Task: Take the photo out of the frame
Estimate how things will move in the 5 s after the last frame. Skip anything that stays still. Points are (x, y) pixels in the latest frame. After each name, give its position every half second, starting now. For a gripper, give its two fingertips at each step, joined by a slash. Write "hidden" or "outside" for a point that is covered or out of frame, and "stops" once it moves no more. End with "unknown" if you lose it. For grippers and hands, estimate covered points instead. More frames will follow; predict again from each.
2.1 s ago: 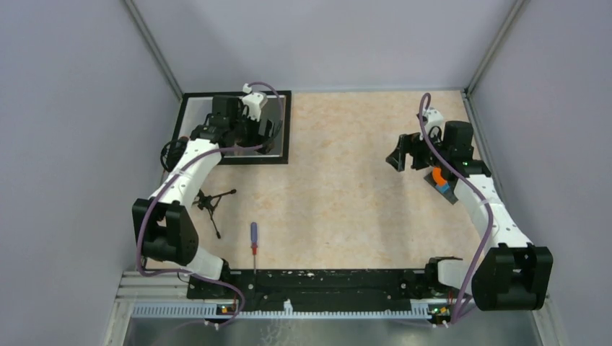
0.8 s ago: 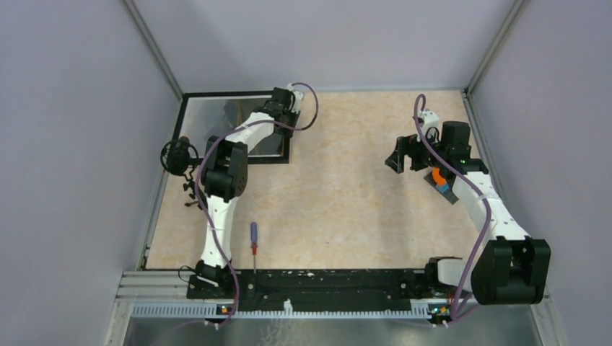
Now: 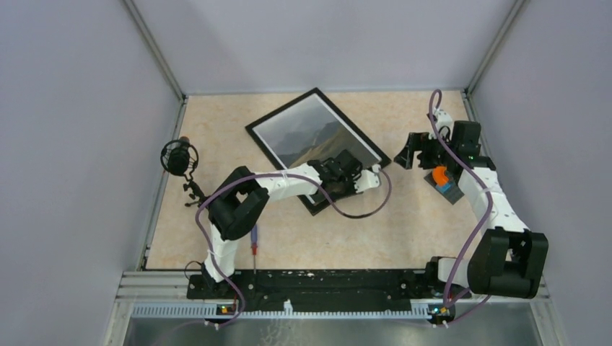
black picture frame with brown backing: (317, 146) (335, 168) (335, 177) (335, 177) (334, 175) (334, 171) (334, 167) (334, 167) (334, 166) (340, 160) (355, 149)
robot's left gripper: (341, 192)/(343, 198) (330, 227)/(328, 234) (337, 223)/(336, 239) (354, 222)/(355, 237) (354, 232)/(354, 232) (353, 219)/(353, 220) (354, 217)/(354, 218) (355, 217)/(355, 218) (355, 217)/(355, 218) (337, 175)/(344, 200) (319, 163)/(329, 189)
robot's right gripper: (396, 159)/(417, 157) (397, 159)/(417, 158) (393, 165)/(412, 165) (388, 172)/(404, 175) (382, 179)/(395, 185) (380, 184)/(391, 191) (376, 184)/(380, 193) (372, 187)/(373, 194) (369, 192)/(370, 195) (373, 182)/(374, 184) (388, 168)/(390, 169)

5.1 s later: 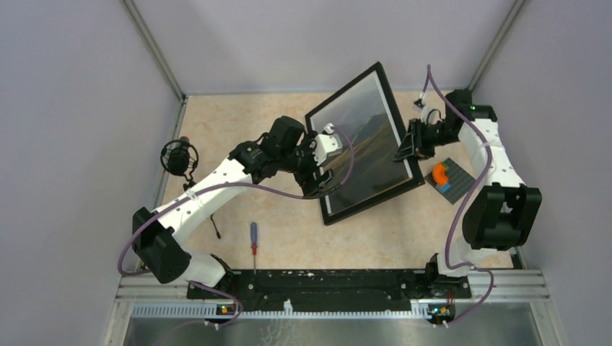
black picture frame with brown backing: (358, 146) (379, 123) (356, 133) (354, 141) (353, 149) (349, 155) (347, 160) (346, 161) (346, 161) (343, 168) (338, 177)
robot's left gripper: (317, 163)/(327, 188) (301, 146)/(316, 169) (266, 120)/(291, 138) (262, 113)/(287, 129) (261, 120)/(286, 134) (262, 123)/(287, 137) (267, 126)/(290, 140) (278, 159)/(296, 174) (285, 178)/(301, 190) (290, 184)/(305, 195) (288, 178)/(303, 188)
robot's right gripper: (393, 159)/(397, 160) (408, 124)/(413, 122) (382, 147)/(386, 142) (368, 168)/(371, 163) (357, 180)/(358, 176) (343, 204)/(346, 188) (328, 223)/(331, 198) (373, 144)/(391, 133) (382, 142)/(398, 136) (379, 165)/(392, 161) (379, 196)/(391, 193)

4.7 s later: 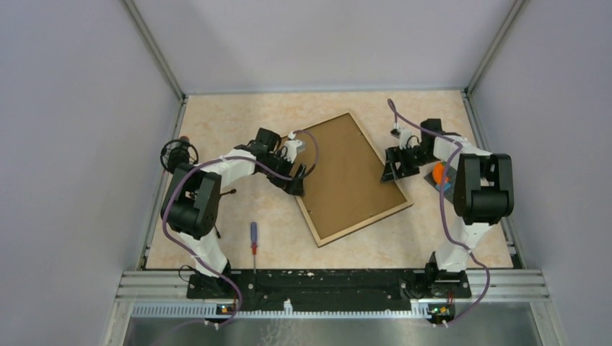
blue and red screwdriver: (253, 244) (253, 244) (253, 244) (253, 244) (253, 244) (259, 229) (274, 201) (307, 187) (322, 190) (324, 189) (326, 175)
robot's left gripper: (289, 184)/(304, 195) (287, 178)/(302, 189) (269, 178)/(283, 195) (251, 210)/(260, 228) (249, 233)/(256, 247) (257, 231)/(259, 234) (271, 207)/(274, 210) (309, 181)/(310, 184) (322, 197)/(322, 201) (313, 179)/(319, 198) (285, 166)/(298, 190)
robot's right gripper: (380, 182)/(393, 178) (377, 202)/(389, 200) (376, 192)/(389, 185) (370, 186)/(383, 179) (370, 186)/(382, 178) (369, 186)/(381, 179) (368, 185)/(381, 178) (341, 175)/(349, 165) (326, 189)/(328, 182) (325, 187)/(326, 185) (332, 165)/(333, 164)

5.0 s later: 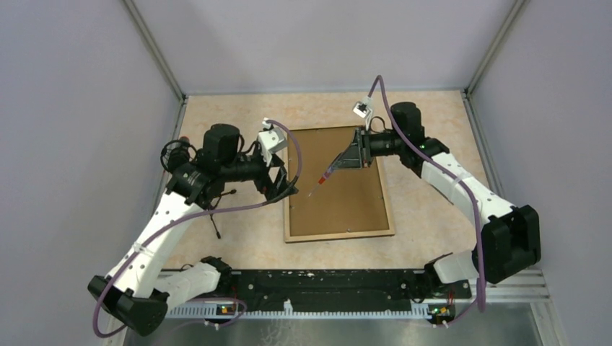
blue and red screwdriver: (326, 175) (331, 179) (333, 182) (337, 188) (341, 190) (342, 188) (344, 187) (344, 187) (362, 183) (381, 180) (391, 184)
robot's left gripper: (285, 164)/(298, 188) (304, 176)/(310, 201) (326, 190)/(328, 201) (327, 201)/(327, 201) (331, 200)/(331, 200) (334, 198)/(334, 198) (335, 199)/(335, 199) (335, 199)/(335, 199) (329, 183)/(333, 203) (309, 200)/(312, 224) (314, 213)/(315, 237)
robot's right gripper: (332, 165)/(333, 164) (342, 168)/(342, 166) (340, 172)/(341, 170) (342, 182)/(345, 174) (343, 191)/(345, 188) (341, 187)/(343, 186) (340, 188)/(341, 186) (340, 189)/(341, 187) (345, 185)/(347, 183) (383, 180)/(385, 177) (392, 185)/(394, 182)

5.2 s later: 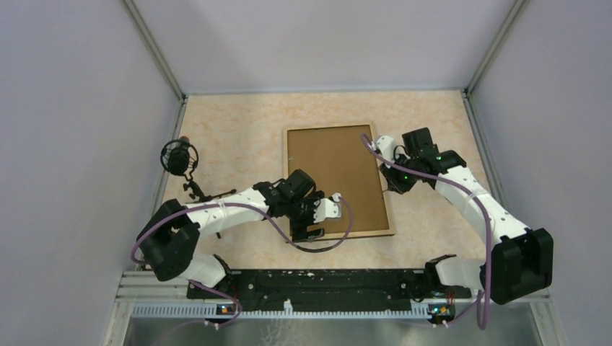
black picture frame with brown backing: (336, 180) (336, 180) (336, 180) (336, 180) (336, 180) (336, 180) (336, 180) (330, 186) (326, 192) stops
blue and red screwdriver: (395, 186) (393, 187) (392, 188) (392, 190) (390, 191) (387, 188) (385, 174) (384, 163) (384, 157) (382, 156) (379, 156)
robot's left gripper: (313, 216)/(313, 240) (314, 218)/(314, 242) (314, 221)/(313, 244) (315, 223)/(315, 240) (316, 226)/(316, 240) (316, 226)/(316, 240) (317, 231)/(317, 241) (294, 246)/(292, 250) (303, 231)/(299, 250) (309, 229)/(306, 247) (310, 228)/(307, 247)
robot's right gripper: (390, 187)/(393, 184) (387, 187)/(390, 184) (389, 191)/(391, 187) (388, 193)/(389, 189) (385, 195)/(387, 192) (381, 190)/(383, 186) (376, 175)/(379, 172) (382, 165)/(384, 162) (379, 161)/(382, 158) (375, 158)/(378, 155) (373, 157)/(376, 154)

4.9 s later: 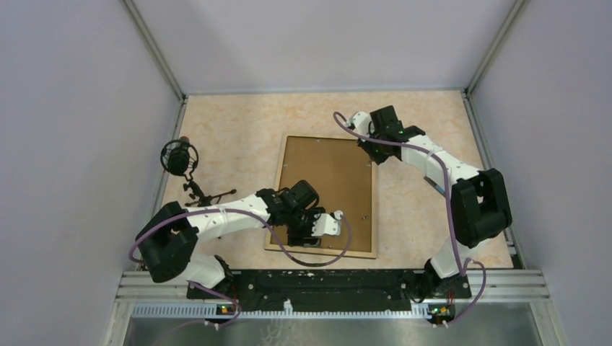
robot's left gripper: (310, 228)/(307, 247) (310, 229)/(307, 247) (310, 229)/(307, 247) (310, 229)/(307, 247) (310, 229)/(307, 247) (310, 229)/(307, 247) (310, 229)/(307, 247) (309, 226)/(307, 245) (280, 170)/(295, 185) (270, 179)/(285, 185) (287, 176)/(293, 179)
robot's right gripper: (373, 157)/(375, 154) (373, 158)/(376, 155) (372, 160)/(374, 157) (373, 159)/(375, 156) (373, 160)/(375, 157) (370, 163)/(373, 160) (368, 162)/(371, 159) (362, 160)/(364, 157) (370, 151)/(373, 149) (379, 161)/(382, 159) (386, 160)/(389, 158)

